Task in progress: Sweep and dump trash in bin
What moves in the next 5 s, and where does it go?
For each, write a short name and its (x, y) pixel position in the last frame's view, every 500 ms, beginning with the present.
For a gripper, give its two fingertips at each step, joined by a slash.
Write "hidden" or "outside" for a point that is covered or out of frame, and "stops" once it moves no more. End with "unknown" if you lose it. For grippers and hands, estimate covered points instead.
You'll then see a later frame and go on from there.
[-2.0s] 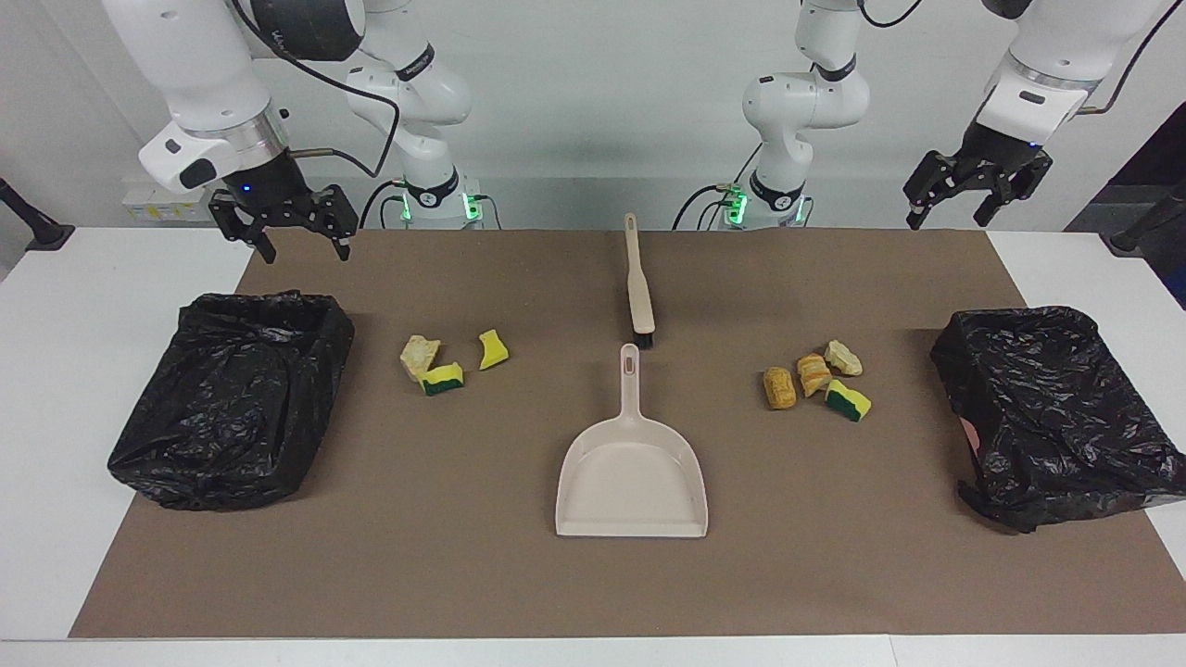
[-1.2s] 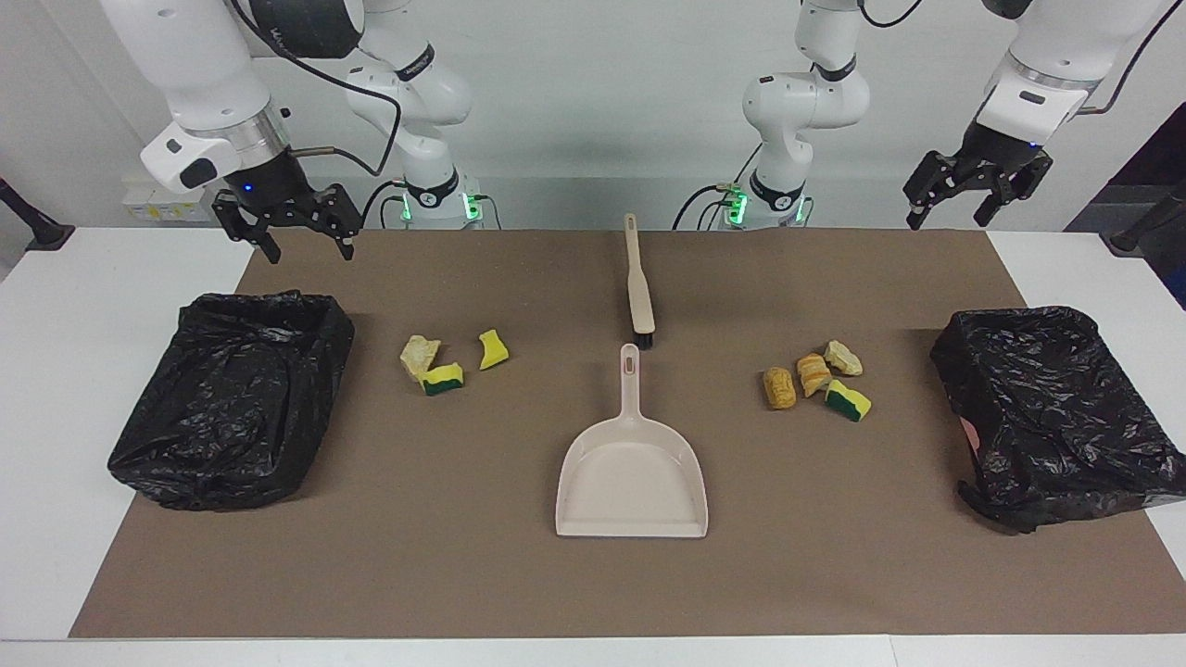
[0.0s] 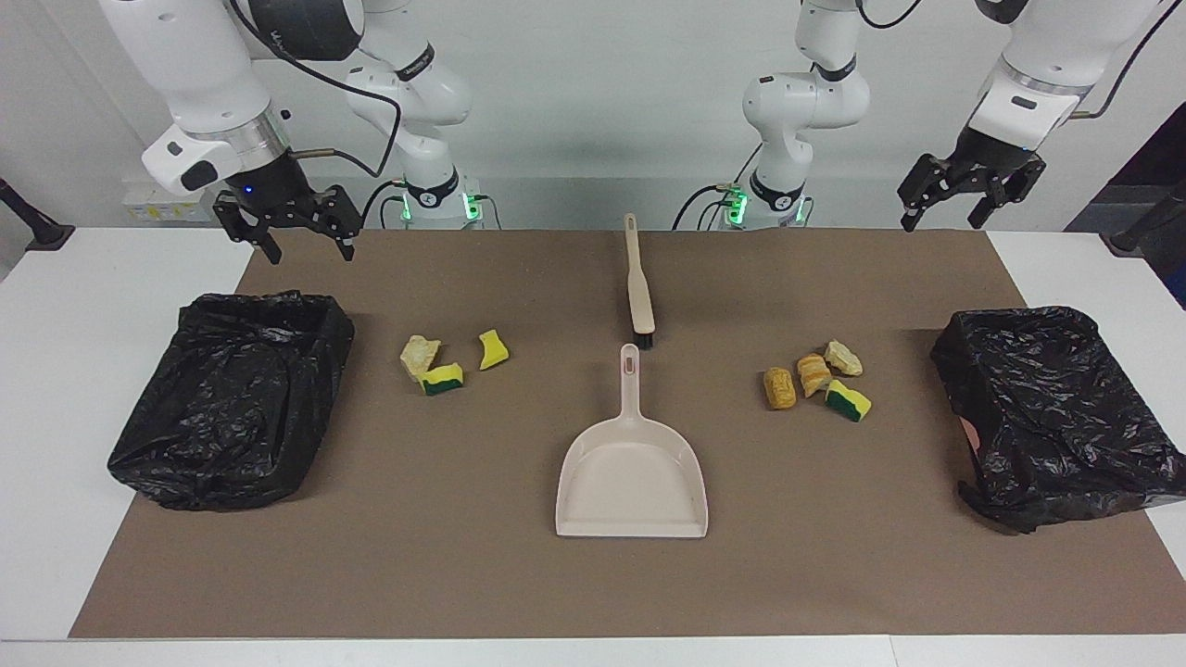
beige hand brush: (639, 285) (639, 285) (639, 285) (639, 285) (639, 285) (639, 285) (641, 288) (673, 296) (758, 301) (885, 334) (919, 352)
robot's left gripper: (909, 227)/(972, 224) (830, 244)/(890, 246) (729, 261)/(784, 262) (663, 261)/(713, 262) (618, 251)/(662, 254) (616, 250)/(655, 252) (631, 257)/(643, 257) (662, 258)/(675, 258) (748, 253)/(762, 253) (855, 289)/(868, 287) (904, 315)/(917, 312)
robot's right gripper: (280, 259)/(347, 257) (282, 259)/(349, 256) (291, 266)/(356, 263) (343, 272)/(408, 268) (437, 336)/(498, 332) (489, 371)/(547, 368) (530, 392)/(587, 387) (566, 395)/(621, 392) (591, 390)/(642, 387) (604, 388)/(642, 386) (616, 386)/(634, 385)

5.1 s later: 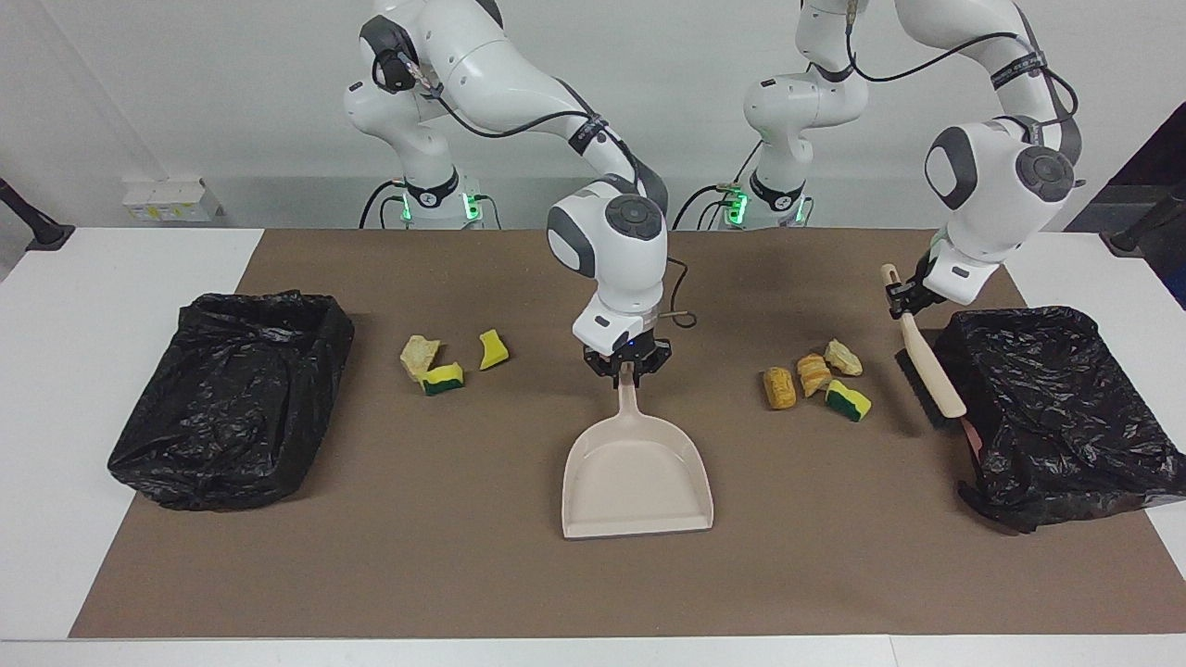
beige dustpan: (636, 465) (636, 440) (636, 416) (635, 393) (640, 384) (644, 382) (648, 382) (648, 382) (648, 382) (647, 382) (636, 386)
beige hand brush: (927, 356) (900, 352) (874, 349) (878, 351) (819, 358) (733, 344) (698, 334) (698, 329) (693, 323) (687, 317) (705, 314)
brown bread roll: (778, 387) (773, 390) (768, 392) (765, 393) (753, 393) (692, 387) (652, 387) (646, 392) (644, 393) (642, 394) (630, 398)
golden croissant piece: (812, 374) (795, 373) (779, 371) (772, 370) (756, 366) (680, 357) (638, 359) (634, 363) (634, 363) (634, 363) (624, 367)
pale bread piece: (843, 358) (822, 355) (800, 353) (793, 352) (776, 349) (711, 333) (685, 332) (683, 340) (676, 345) (668, 350) (658, 355)
yellow and green sponge: (847, 400) (830, 399) (812, 399) (806, 398) (788, 395) (715, 378) (673, 371) (669, 375) (670, 381) (671, 387) (661, 394)
robot's left gripper: (893, 316)/(906, 314) (842, 317)/(855, 315) (823, 308)/(836, 307) (854, 314)/(866, 313) (799, 314)/(812, 314) (712, 302)/(723, 303) (667, 293)/(678, 295) (724, 283)/(735, 282) (696, 262)/(707, 260) (669, 276)/(680, 276) (681, 273)/(692, 273)
robot's right gripper: (617, 386)/(634, 385) (613, 369)/(630, 365) (567, 353)/(580, 343) (557, 356)/(563, 341) (568, 369)/(569, 354) (572, 379)/(571, 364) stops

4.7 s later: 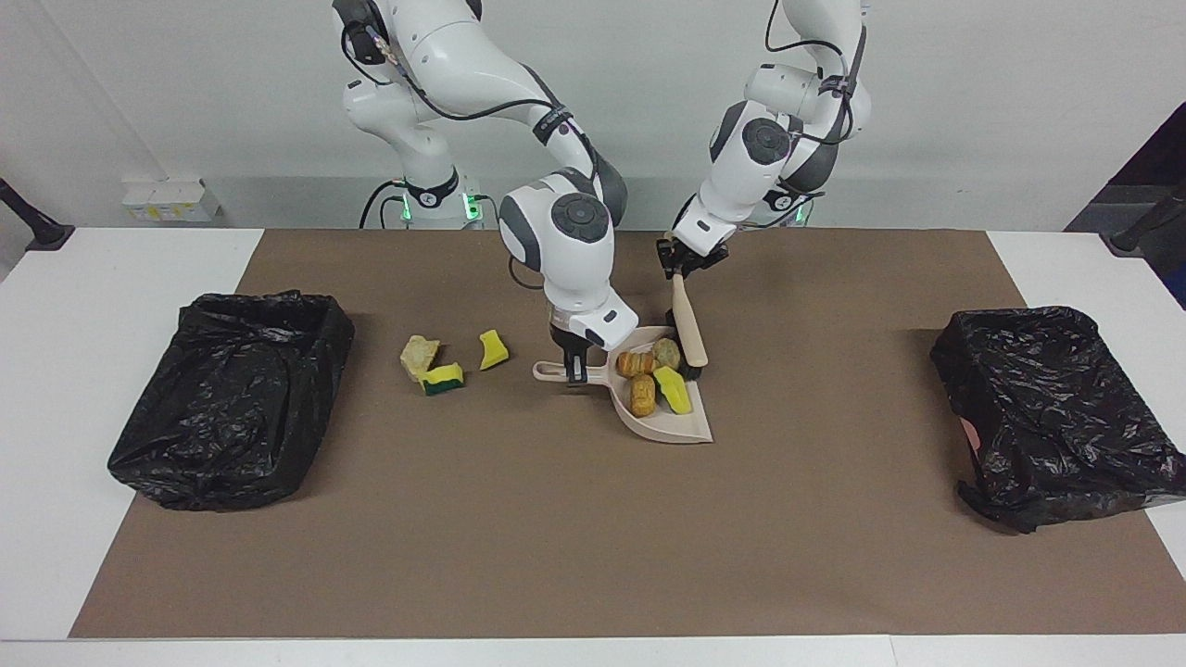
beige dustpan: (647, 382) (630, 389) (564, 373) (460, 351) (329, 343) (204, 338) (177, 351) (152, 334) (168, 334) (237, 342) (357, 370)
beige hand brush: (686, 315) (714, 314) (695, 298) (661, 281) stops
brown bread roll: (641, 395) (625, 400) (560, 387) (453, 367) (313, 355) (189, 345) (193, 369) (215, 381) stops
golden croissant piece: (634, 363) (619, 369) (557, 352) (458, 328) (332, 316) (216, 310) (208, 331) (254, 349) (256, 351) hidden (256, 352)
pale bread piece: (665, 352) (654, 356) (597, 339) (501, 317) (378, 310) (263, 311) (255, 338) (288, 331) (278, 334) hidden (272, 335)
yellow and green sponge: (671, 389) (656, 396) (594, 382) (491, 360) (354, 350) (233, 346) (228, 376) (248, 392) stops
robot's left gripper: (667, 277)/(679, 277) (693, 274)/(705, 273) (686, 253)/(699, 253) (639, 242)/(651, 241) (640, 245)/(652, 245) (642, 251)/(655, 250) (660, 269)/(701, 262) (740, 287)/(787, 281) (825, 276)/(878, 277) (876, 260)/(934, 260) (902, 260)/(965, 262)
robot's right gripper: (573, 385)/(572, 371) (563, 391)/(562, 376) (486, 375)/(486, 358) (366, 353)/(368, 336) (214, 331)/(223, 314) (79, 307)/(91, 291) (59, 305)/(73, 289) (46, 271)/(63, 255) (20, 250)/(40, 235) (121, 287)/(137, 271) (266, 306)/(282, 292)

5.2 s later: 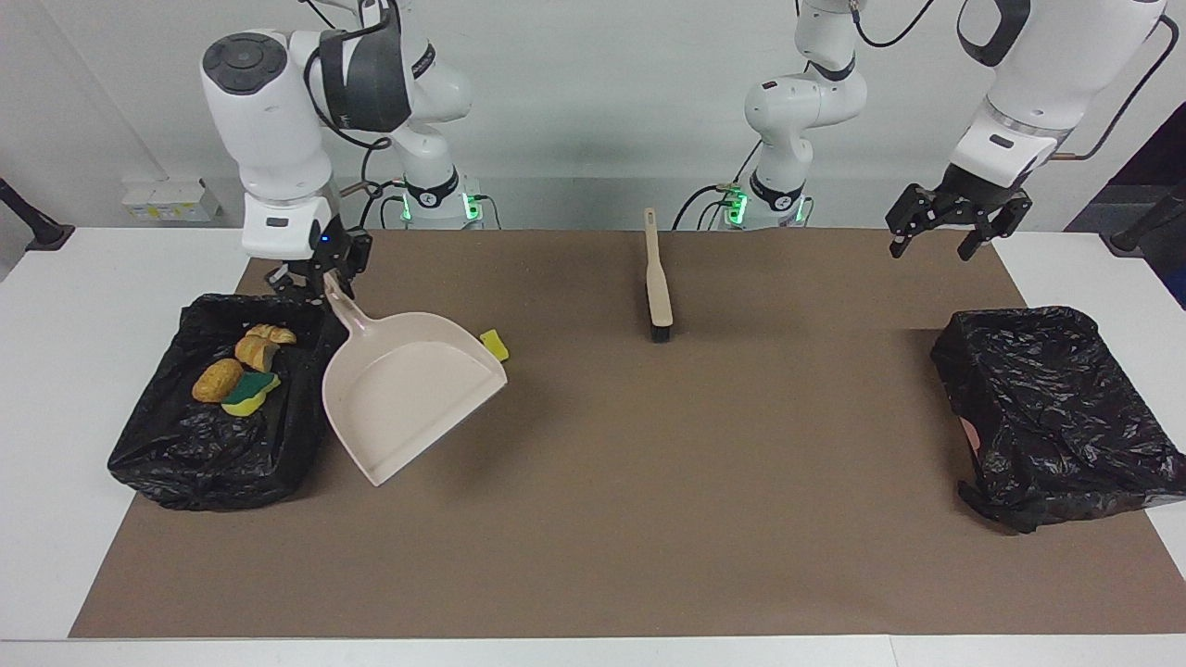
beige dustpan: (406, 384) (503, 411) (591, 442) (628, 456) stops
robot's left gripper: (898, 254)/(962, 255) (890, 245)/(954, 247) (903, 235)/(966, 237) (903, 220)/(967, 222) stops
robot's right gripper: (322, 309)/(340, 297) (471, 318)/(490, 315) (579, 355)/(596, 354) (606, 375)/(630, 374) (581, 345)/(634, 339) (527, 302)/(582, 292) (560, 285)/(611, 276) (607, 254)/(655, 252) (630, 259)/(671, 261) (640, 246)/(674, 246) (647, 248)/(659, 249)

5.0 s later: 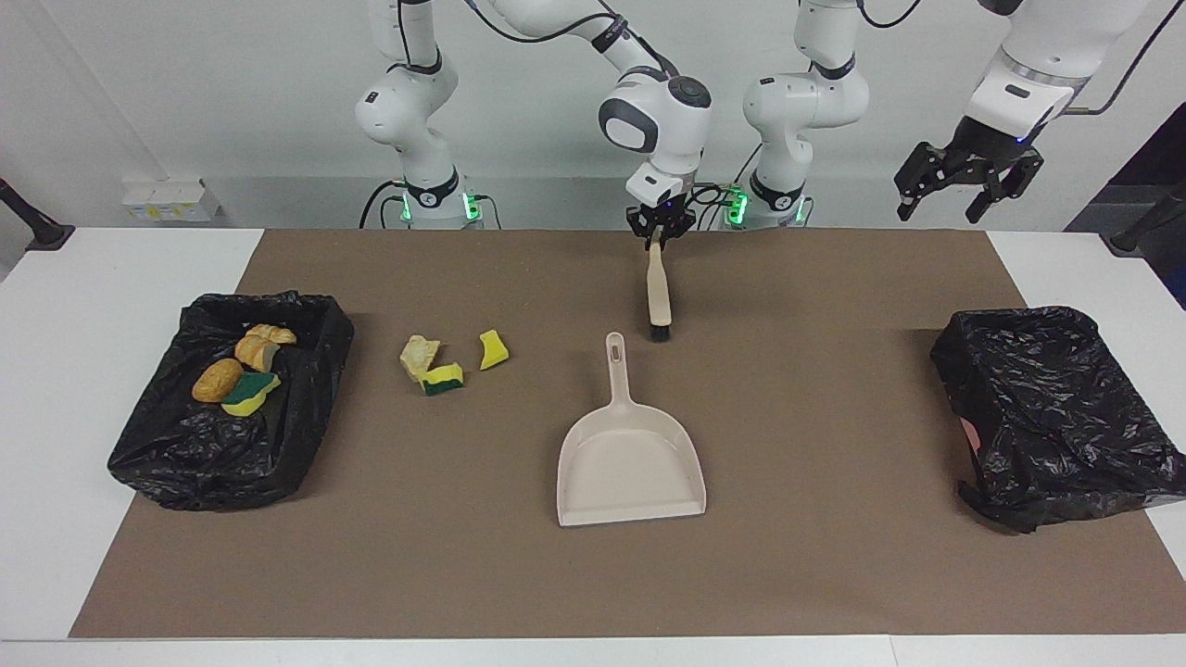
beige hand brush: (658, 282) (628, 253) (581, 239) (499, 274) (423, 318) (386, 317) (396, 320) (422, 327) (446, 329) (465, 327) (476, 325)
pale bread piece: (419, 356) (419, 356) (419, 356) (419, 356) (419, 356) (419, 356) (419, 356) (443, 360) (465, 361) (482, 361) (492, 360)
small yellow sponge piece: (493, 348) (493, 348) (493, 348) (493, 348) (493, 348) (493, 348) (493, 348) (493, 348) (498, 348) (510, 348) (521, 348)
yellow and green sponge: (443, 378) (443, 378) (443, 378) (443, 378) (443, 378) (443, 378) (443, 378) (467, 382) (488, 384) (503, 384) (509, 384)
robot's left gripper: (906, 217)/(969, 218) (906, 217)/(969, 218) (893, 217)/(958, 220) (741, 289)/(800, 287) (645, 349)/(698, 344) (594, 362)/(644, 359) (583, 368)/(632, 367) (606, 372)/(627, 371) (638, 373)/(642, 373) (659, 380)/(666, 380) (641, 374)/(682, 378)
robot's right gripper: (648, 248)/(660, 249) (629, 224)/(641, 226) (581, 184)/(594, 186) (498, 225)/(513, 227) (433, 263)/(447, 266) (400, 264)/(413, 267) (410, 274)/(422, 276) (430, 281)/(443, 283) (455, 283)/(468, 285) (476, 281)/(488, 282) (481, 280)/(493, 282)

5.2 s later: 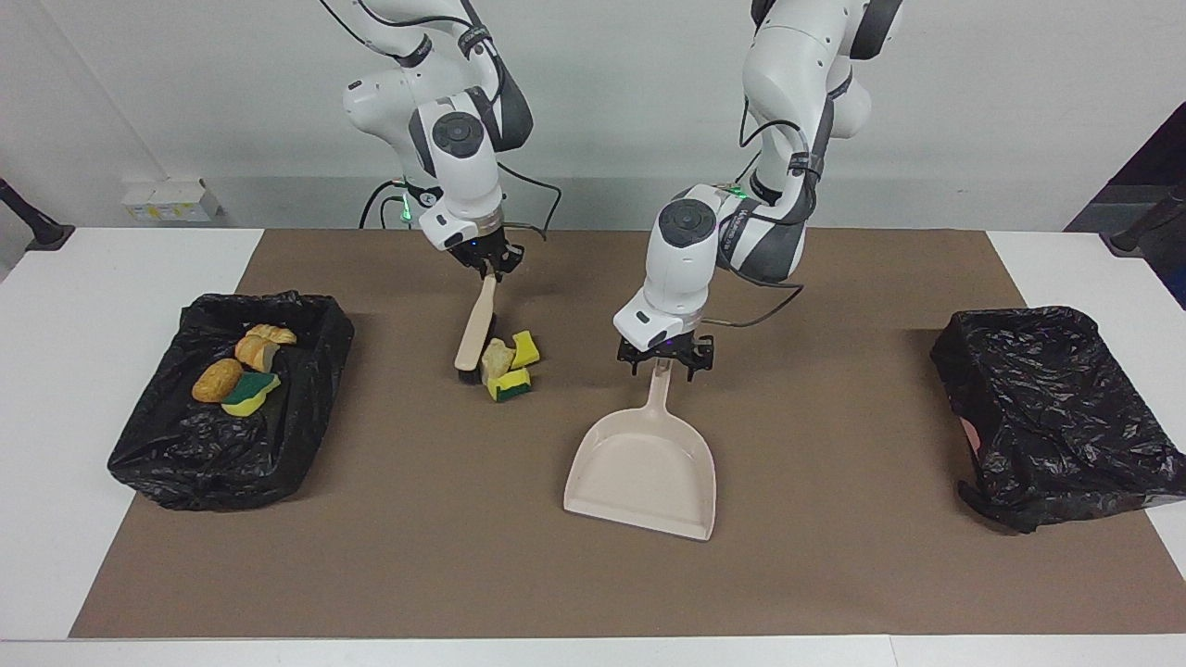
beige dustpan: (645, 465) (640, 467) (705, 458) (738, 414) (709, 374) (705, 371) (700, 361) (700, 358) (702, 355) (705, 346) (706, 343)
beige hand brush: (478, 324) (499, 321) (502, 321) (530, 318) (557, 325) (594, 335) (626, 342) (605, 342) (528, 351) (483, 371) (529, 373)
pale bread piece: (495, 359) (518, 354) (520, 354) (546, 353) (575, 360) (617, 370) (652, 375) (663, 378) (664, 375) (667, 365) (667, 362)
small yellow sponge piece: (524, 348) (544, 348) (546, 348) (574, 348) (599, 346) (627, 347) stops
yellow and green sponge: (510, 384) (511, 385) (513, 385) (517, 385) (519, 385) (521, 385) (521, 385) (521, 385) (516, 390) (503, 405) (550, 399)
robot's left gripper: (636, 373)/(686, 378) (652, 379)/(669, 382) (731, 375)/(748, 382) (807, 349)/(819, 362) (776, 323)/(786, 337) (777, 327)/(785, 340) (776, 325)/(782, 339) (776, 324)/(782, 337) stops
robot's right gripper: (486, 278)/(498, 280) (510, 277)/(522, 279) (511, 278)/(524, 281) (539, 275)/(551, 278) (564, 285)/(576, 287) (584, 295)/(597, 294) (628, 298)/(641, 295) (598, 283)/(611, 282) (511, 302)/(524, 303) (466, 323)/(480, 323) (518, 327)/(531, 326)

